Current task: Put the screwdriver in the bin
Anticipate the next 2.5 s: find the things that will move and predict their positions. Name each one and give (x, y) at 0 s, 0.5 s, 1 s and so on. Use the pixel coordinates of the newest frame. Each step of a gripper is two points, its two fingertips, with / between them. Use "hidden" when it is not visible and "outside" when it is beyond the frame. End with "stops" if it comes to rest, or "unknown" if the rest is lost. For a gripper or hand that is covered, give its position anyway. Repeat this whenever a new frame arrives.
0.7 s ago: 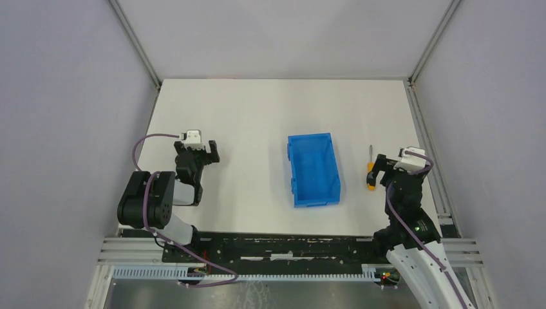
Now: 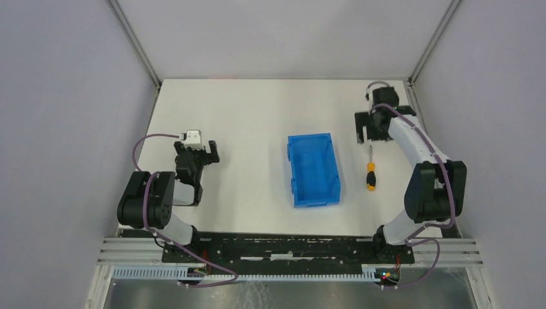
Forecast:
orange and black screwdriver: (371, 169) (375, 155) (386, 114) (314, 151) (313, 175) (311, 176)
right gripper: (360, 143)/(388, 140) (371, 157)/(378, 156) (383, 116)/(390, 116) (312, 153)/(318, 150) (305, 176)/(320, 170) (320, 149)/(347, 149)

